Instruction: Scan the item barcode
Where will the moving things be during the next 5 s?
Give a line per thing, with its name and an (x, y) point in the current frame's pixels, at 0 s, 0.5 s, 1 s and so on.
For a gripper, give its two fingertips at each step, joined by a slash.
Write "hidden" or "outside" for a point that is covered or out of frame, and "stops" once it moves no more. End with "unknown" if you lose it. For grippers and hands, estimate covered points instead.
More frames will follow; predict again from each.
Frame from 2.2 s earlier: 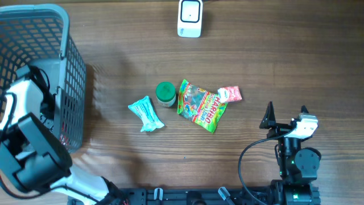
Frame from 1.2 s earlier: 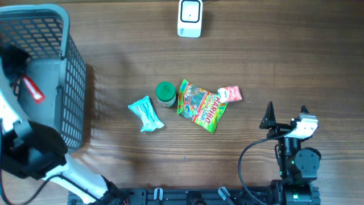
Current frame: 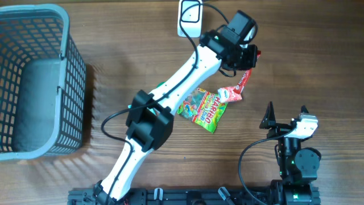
red Nescafe stick sachet: (248, 73) (248, 80) (249, 87) (249, 94) (249, 94) (249, 94) (249, 94) (249, 94) hidden hidden hidden
robot's left gripper: (254, 65)/(254, 65) (238, 83)/(264, 77) outside outside outside outside/(49, 86) (29, 98)/(83, 99) (77, 117)/(118, 125) (111, 118)/(143, 135) (101, 123)/(130, 124) (100, 131)/(128, 128)
robot's right gripper: (271, 103)/(301, 106) (271, 103)/(301, 106) (271, 103)/(301, 106) (271, 103)/(301, 106) (248, 110)/(263, 108) (248, 126)/(262, 123) (268, 98)/(297, 107) (236, 102)/(268, 105) (181, 95)/(209, 100) (170, 85)/(196, 95) (161, 75)/(186, 88)

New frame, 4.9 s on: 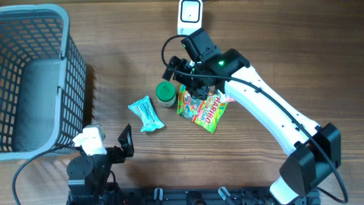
red Nescafe stick sachet: hidden hidden (249, 94) (249, 94) (250, 94) (255, 94) (259, 94) (263, 93) stops
small jar with green lid: (166, 94) (166, 94) (166, 94) (168, 99) (188, 108) (198, 111) (203, 111) (208, 112) (208, 111) (203, 107) (192, 97)
green Haribo candy bag: (201, 106) (201, 106) (201, 106) (203, 106) (217, 102) (224, 99) (227, 95) (230, 92) stops
small pink packet: (230, 94) (230, 94) (230, 94) hidden hidden hidden hidden (247, 74) stops
robot's right gripper: (163, 76)/(188, 90) (165, 75)/(185, 96) (158, 74)/(172, 98) (159, 92)/(169, 107) (174, 113)/(192, 114) (194, 106)/(220, 94) (183, 80)/(203, 101) (197, 95)/(209, 118) (202, 102)/(213, 124) (196, 101)/(210, 112) (180, 96)/(206, 94)

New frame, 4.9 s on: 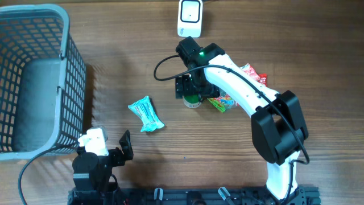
small jar with green lid: (192, 97) (192, 97) (192, 97) (188, 97) (178, 94) (172, 92) hidden hidden hidden hidden (356, 69)
robot's right gripper: (181, 96)/(206, 96) (178, 88)/(205, 87) (182, 98)/(202, 98) (179, 100)/(196, 102) (166, 96)/(185, 97) (158, 93)/(176, 97) (179, 41)/(202, 44) outside (179, 3)/(197, 3) (198, 1)/outside (346, 45)/(361, 58)

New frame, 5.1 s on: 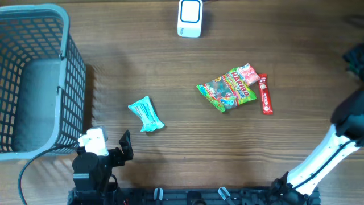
small jar with green lid: (356, 69) (360, 77) stops
small pink packet: (248, 74) (248, 74) (248, 74) (248, 74) (248, 74) (247, 74) (246, 78) (241, 97) (234, 105) (200, 30) (193, 1)
robot's right gripper: (353, 61)/outside outside (284, 38)/(306, 60) (243, 76)/(259, 94) (255, 70)/(267, 89) (251, 74)/(259, 89) (253, 81)/(254, 81) (254, 112)/(255, 113) (242, 107)/(243, 108) (211, 24)/(211, 24) outside

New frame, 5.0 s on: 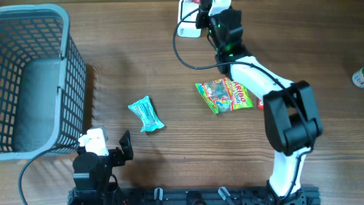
green Haribo candy bag: (224, 93) (224, 93) (224, 93) (224, 93) (224, 93) (224, 93) (224, 93) (227, 93) (225, 89) (206, 81) (181, 62)
small pink packet: (193, 1) (186, 1) (186, 6) hidden (342, 80) stops
robot's right gripper: outside outside (194, 5)/(195, 5) outside (349, 74)/(353, 75) (258, 49)/(285, 56) (207, 81)/(228, 100) (226, 90)/(232, 103) (231, 92)/(232, 94) (203, 86)/(203, 86) (183, 65)/(183, 65)

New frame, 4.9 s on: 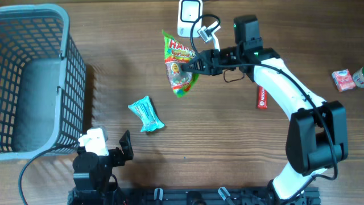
red Nescafe stick sachet: (263, 89) (263, 89) (263, 89) (263, 89) (263, 89) (263, 89) (263, 89) (263, 89) (263, 89) (253, 92) (230, 93)
green Haribo candy bag: (180, 64) (184, 56) (188, 49) (200, 32) (208, 31) (241, 34) (343, 56) (340, 65) stops
robot's right gripper: (183, 68)/(183, 68) (186, 76)/(186, 77) (185, 77)/(186, 77) (207, 35)/(207, 35) (203, 10)/(203, 11) (260, 27)/(260, 27) (347, 61)/(347, 61) (349, 8)/outside (256, 72)/(277, 74) (253, 88)/(268, 89) (220, 85)/(220, 86)

